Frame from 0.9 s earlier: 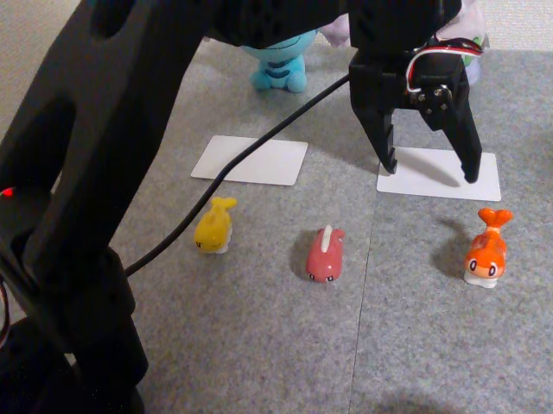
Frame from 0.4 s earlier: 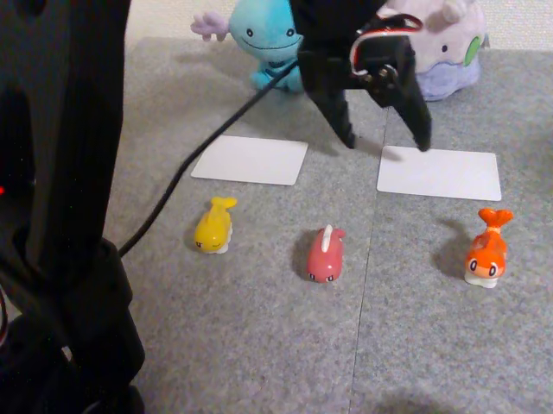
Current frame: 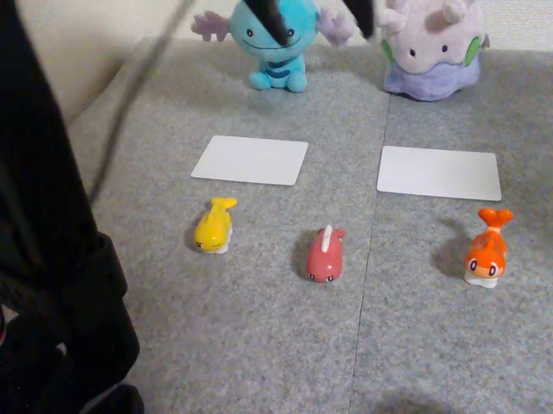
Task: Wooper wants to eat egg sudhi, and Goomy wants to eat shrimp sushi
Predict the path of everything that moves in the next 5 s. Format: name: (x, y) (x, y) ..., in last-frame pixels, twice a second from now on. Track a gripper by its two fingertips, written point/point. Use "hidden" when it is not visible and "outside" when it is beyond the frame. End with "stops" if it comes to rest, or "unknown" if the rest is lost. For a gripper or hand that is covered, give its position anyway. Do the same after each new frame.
yellow fish sushi toy: (215, 226) (215, 226) (215, 226) (215, 226) (217, 214) (224, 154) (245, 101) (245, 138) (247, 153) stops
gripper: (297, 56)/(346, 52) (199, 113)/(249, 109) (165, 208)/(214, 201) (190, 257)/(239, 251) (199, 247)/(218, 245) (205, 228)/(211, 228) (245, 127)/(250, 126) (248, 180)/(253, 180) (237, 179)/(289, 179) (211, 86)/(290, 81) (418, 182)/(529, 193)

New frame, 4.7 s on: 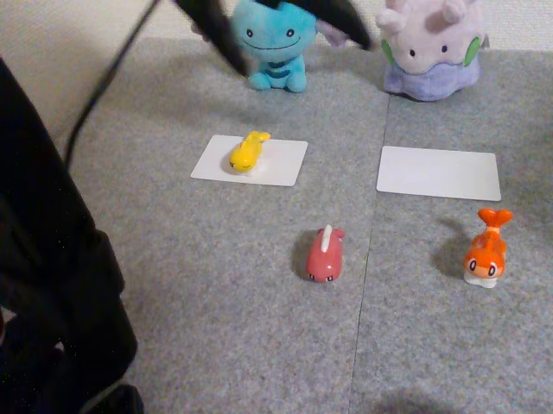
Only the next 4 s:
orange fish sushi toy: (487, 249) (487, 249) (487, 249) (480, 247) (462, 231) (443, 199) (424, 167) (417, 150) (429, 156)
gripper: (275, 83)/(364, 80) (430, 274)/(536, 301) (444, 277)/(544, 299) (458, 278)/(475, 281) (457, 266)/(466, 268) (428, 108)/(436, 107) (413, 176)/(421, 175) (412, 182)/(429, 182) (428, 188)/(462, 189)

